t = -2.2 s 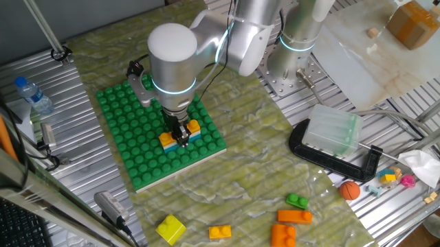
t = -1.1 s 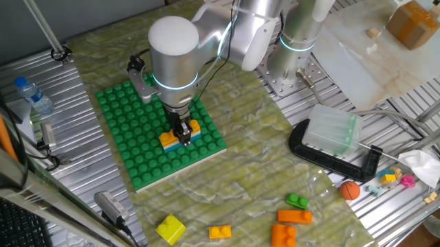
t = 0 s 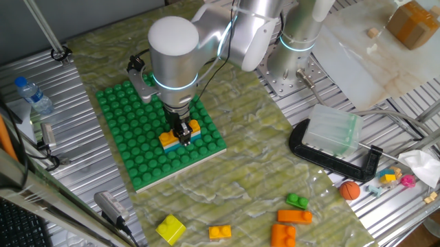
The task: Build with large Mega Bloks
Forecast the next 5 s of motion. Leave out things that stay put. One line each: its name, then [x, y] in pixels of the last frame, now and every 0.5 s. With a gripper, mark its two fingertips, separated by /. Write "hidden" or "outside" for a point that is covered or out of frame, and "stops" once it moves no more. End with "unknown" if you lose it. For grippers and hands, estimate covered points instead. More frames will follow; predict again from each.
gripper: [183, 143]/[174, 129] [194, 136]/[186, 124] [199, 132]/[192, 121] [189, 127]/[185, 122] [183, 131]/[183, 131] [181, 129]/[181, 129] [177, 129]/[177, 129] [176, 130]/[176, 130] [186, 129]/[186, 129] [195, 124]/[195, 124] [196, 122]/[196, 122]

